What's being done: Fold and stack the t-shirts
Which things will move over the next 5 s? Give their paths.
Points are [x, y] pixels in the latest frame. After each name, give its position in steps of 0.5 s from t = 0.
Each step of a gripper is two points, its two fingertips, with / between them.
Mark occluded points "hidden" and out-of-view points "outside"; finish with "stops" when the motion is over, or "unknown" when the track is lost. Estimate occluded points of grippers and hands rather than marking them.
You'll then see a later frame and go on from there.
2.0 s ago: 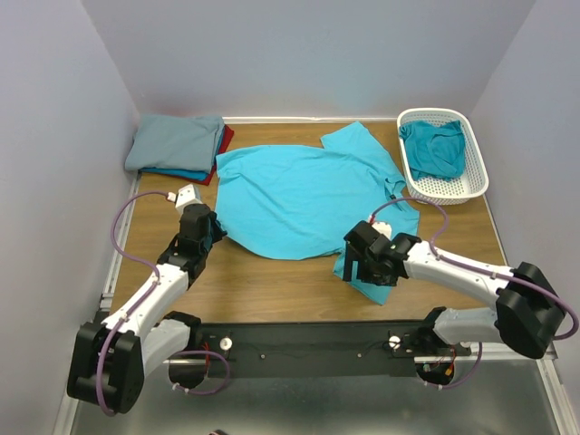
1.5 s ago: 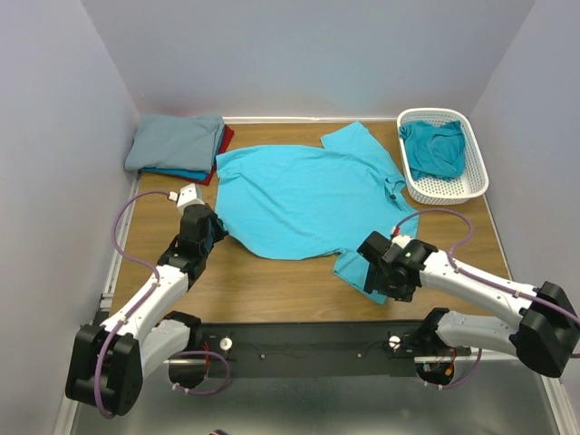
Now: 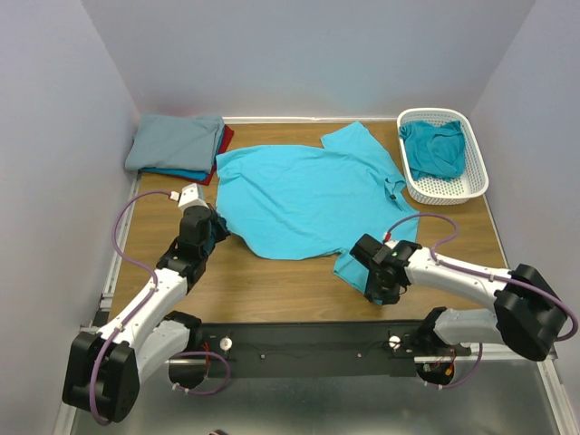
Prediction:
turquoise t-shirt: [317, 202] [317, 202] [316, 202] [314, 209] [312, 208] [310, 201] [309, 196] stops
robot's left gripper: [224, 219]/[224, 219] [224, 220]/[224, 220] [214, 220]/[214, 220] [211, 227]/[211, 227] [214, 221]/[214, 221] [210, 217]/[210, 217] [208, 217]/[208, 217] [203, 217]/[203, 217] [204, 223]/[204, 223] [207, 218]/[207, 218] [206, 217]/[206, 217]
robot's right gripper: [371, 299]/[384, 302] [372, 299]/[373, 299] [379, 296]/[379, 296] [388, 295]/[388, 295] [381, 256]/[381, 256] [376, 214]/[376, 214] [376, 191]/[376, 191] [375, 182]/[375, 182] [378, 180]/[378, 180] [384, 179]/[384, 179] [390, 181]/[390, 181]

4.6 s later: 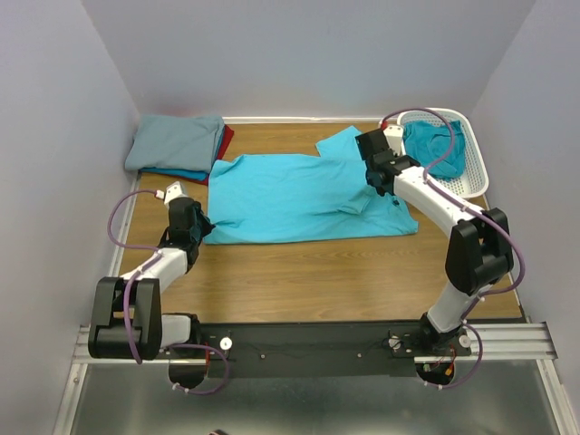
robot's left gripper: [207, 218]/[207, 218] [206, 217]/[206, 217] [206, 217]/[206, 217] [197, 207]/[211, 199] [197, 207]/[219, 196] [201, 209]/[223, 200] stops
robot's right gripper: [385, 178]/[385, 178] [391, 182]/[391, 182] [393, 182]/[393, 182] [376, 174]/[405, 177] [362, 198]/[385, 200] [355, 212]/[370, 214] [357, 211]/[362, 212] [356, 205]/[356, 205] [347, 195]/[347, 195] [341, 186]/[341, 186] [331, 186]/[341, 187]

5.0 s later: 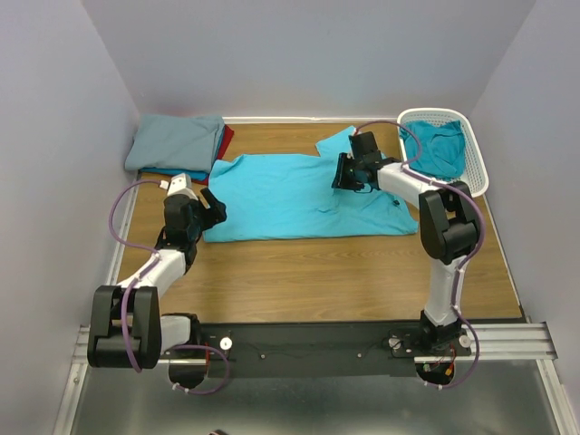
turquoise t-shirt: [308, 193] [308, 193] [308, 193] [312, 197] [315, 204] [317, 212] [317, 212] [318, 216] [321, 227] [323, 235] [323, 239]
robot's left gripper: [202, 212]/[224, 203] [225, 201]/[248, 196] [247, 209]/[267, 204] [245, 219]/[265, 214] [241, 224]/[262, 220] [251, 202]/[272, 199] [261, 223]/[284, 221] [267, 236]/[288, 231] [274, 253]/[296, 246] [265, 259]/[289, 252] [263, 238]/[290, 233]
robot's right gripper: [331, 186]/[341, 187] [334, 174]/[360, 177] [346, 210]/[373, 214] [349, 222]/[376, 228] [356, 244]/[382, 253] [351, 215]/[378, 222] [342, 225]/[368, 231] [342, 231]/[368, 236] [343, 239]/[368, 245] [348, 250]/[374, 256] [350, 246]/[376, 251]

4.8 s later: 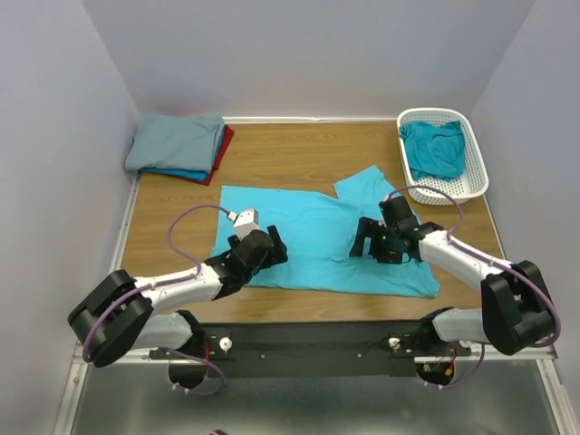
robot's left gripper: [259, 253]/[285, 246] [249, 206]/[275, 199] [257, 217]/[282, 213] [256, 226]/[279, 222] [252, 234]/[274, 228] [233, 195]/[260, 188] [218, 189]/[246, 183] [217, 191]/[245, 185] [216, 192]/[244, 186] stops
robot's right gripper: [351, 254]/[377, 260] [344, 222]/[371, 226] [339, 236]/[366, 239] [337, 235]/[362, 238] [335, 241]/[360, 244] [335, 236]/[363, 239] [347, 183]/[375, 186] [366, 173]/[386, 175] [364, 176]/[380, 177] [364, 175]/[373, 175] [368, 174]/[368, 174]

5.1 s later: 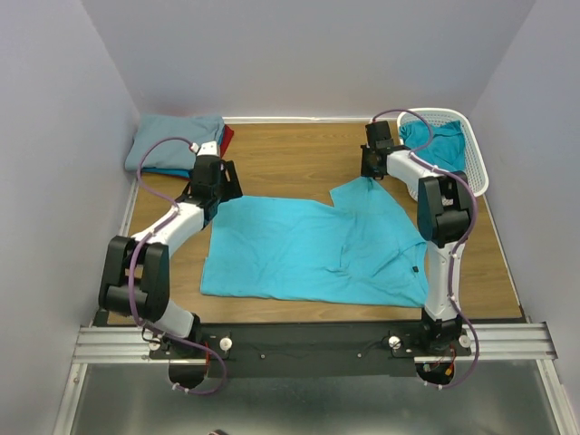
turquoise t-shirt: [318, 248] [318, 248] [318, 248] [318, 248] [318, 248] [315, 229] [313, 210] [312, 213] [312, 222] [312, 226] [312, 226]
robot's left gripper: [213, 190]/[236, 185] [214, 189]/[229, 186] [212, 196]/[225, 194] [213, 194]/[223, 193] [220, 192]/[220, 192] [223, 169]/[223, 169] [223, 147]/[223, 147] [220, 165]/[220, 165] [208, 177]/[208, 177] [206, 184]/[206, 184] [188, 203]/[208, 196]
robot's right gripper: [368, 174]/[368, 174] [367, 175]/[367, 175] [367, 175]/[367, 175] [367, 176]/[367, 176] [367, 177]/[367, 177] [374, 164]/[374, 164] [375, 137]/[375, 137] [384, 158]/[384, 158] [389, 188]/[389, 188] [392, 201]/[392, 201] [380, 213]/[400, 218]

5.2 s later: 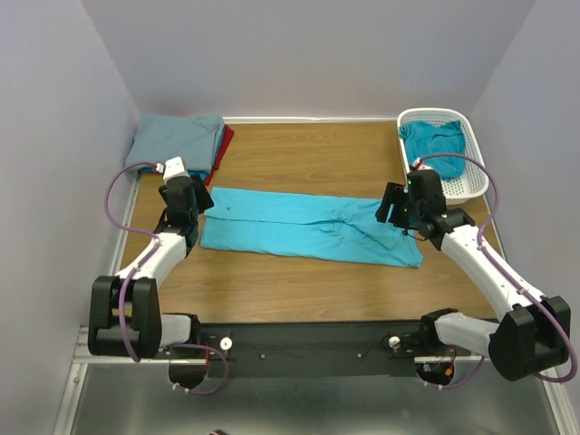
robot's left gripper: [184, 199]/[204, 191] [192, 184]/[212, 178] [194, 181]/[215, 177] stops
robot's right gripper: [378, 213]/[401, 218] [357, 209]/[378, 212] [351, 210]/[370, 212] [350, 206]/[367, 208] [351, 206]/[361, 207] [354, 209]/[354, 209] [353, 214]/[353, 214] [344, 226]/[344, 226] [340, 230]/[346, 230] [340, 221]/[359, 222] [344, 216]/[363, 216]

